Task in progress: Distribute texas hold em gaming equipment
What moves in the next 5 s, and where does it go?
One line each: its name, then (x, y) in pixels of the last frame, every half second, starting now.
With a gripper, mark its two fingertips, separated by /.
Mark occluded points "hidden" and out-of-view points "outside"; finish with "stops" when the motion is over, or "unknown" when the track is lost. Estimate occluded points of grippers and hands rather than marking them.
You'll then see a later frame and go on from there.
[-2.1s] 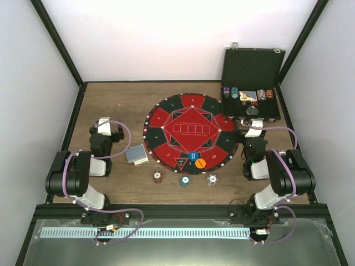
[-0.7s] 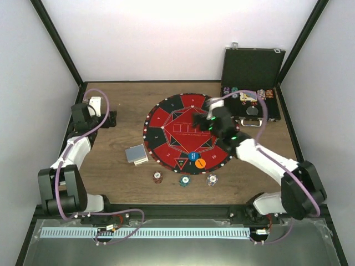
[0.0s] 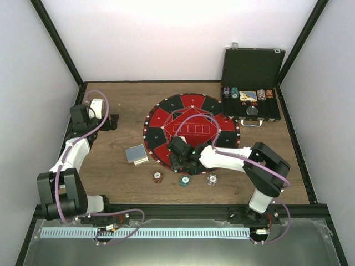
robot's right gripper: (171, 161)/(182, 158) (177, 167)/(187, 165) (178, 167)/(185, 166) (165, 154)/(171, 153) (156, 142)/(162, 140) (172, 150)/(185, 146) (187, 161)/(200, 157) (190, 159)/(200, 156) (190, 152)/(196, 150) (189, 122)/(194, 121) (185, 111)/(192, 110)

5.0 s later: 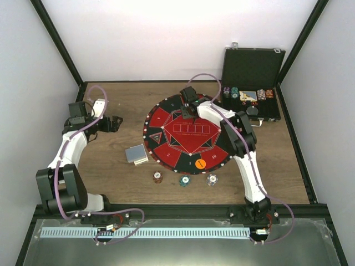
orange big blind button: (200, 163) (200, 163) (200, 163) hidden (212, 159) hidden hidden hidden hidden hidden hidden
robot's left gripper: (105, 116)/(122, 119) (107, 117)/(122, 123) (106, 115)/(122, 121) (106, 114)/(122, 120) (104, 114)/(121, 119) (99, 115)/(117, 119) (98, 115)/(115, 119) stops
robot's right gripper: (185, 113)/(193, 111) (186, 159)/(196, 155) (193, 166)/(200, 163) (202, 160)/(207, 159) (191, 149)/(201, 147) (149, 178)/(163, 169) (151, 179)/(163, 171) (152, 178)/(162, 172) stops

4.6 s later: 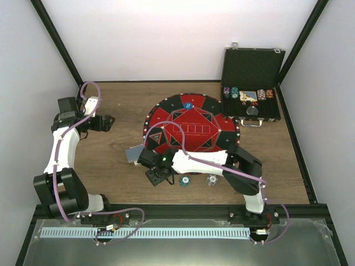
robot's right gripper: (152, 179)/(162, 173) (153, 178)/(161, 173) (152, 178)/(160, 172) (153, 177)/(160, 172) (153, 160)/(160, 156) (163, 136)/(171, 133) (161, 143)/(168, 140) (159, 142)/(168, 138) (148, 149)/(162, 141) (150, 180)/(162, 170) (152, 180)/(162, 173)

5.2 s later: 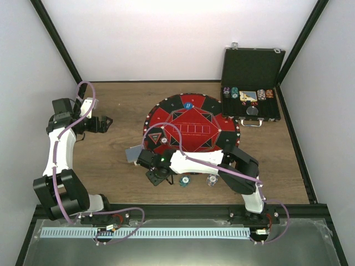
robot's right gripper: (153, 179)/(160, 174) (153, 176)/(159, 171) (169, 126)/(176, 124) (190, 113)/(197, 112) (190, 109)/(198, 108) (188, 108)/(200, 106) (155, 150)/(168, 142) (149, 180)/(162, 170) (152, 179)/(161, 172) stops

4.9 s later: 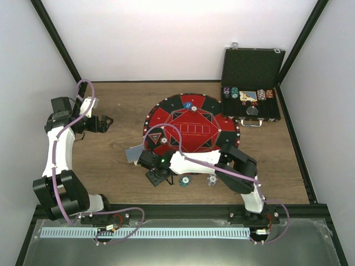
robot's right gripper: (152, 180)/(161, 173) (154, 178)/(161, 173) (168, 158)/(176, 154) (199, 152)/(207, 150) (197, 153)/(205, 151) (192, 153)/(205, 149) (173, 176)/(187, 168) (178, 181)/(192, 175) (181, 181)/(189, 177) (179, 178)/(186, 174) (165, 158)/(173, 154)

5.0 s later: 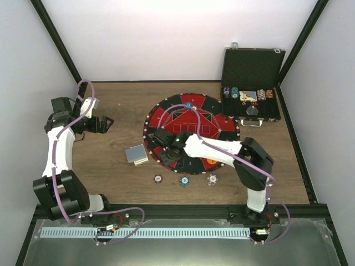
robot's right gripper: (165, 158)/(173, 154) (161, 151)/(168, 147) (159, 152)/(169, 147) (168, 155)/(181, 149) (176, 180)/(190, 173) (177, 180)/(188, 175) (180, 181)/(187, 177) (179, 177)/(186, 174) (170, 132)/(178, 129) (180, 115)/(187, 113) (181, 112)/(188, 111)

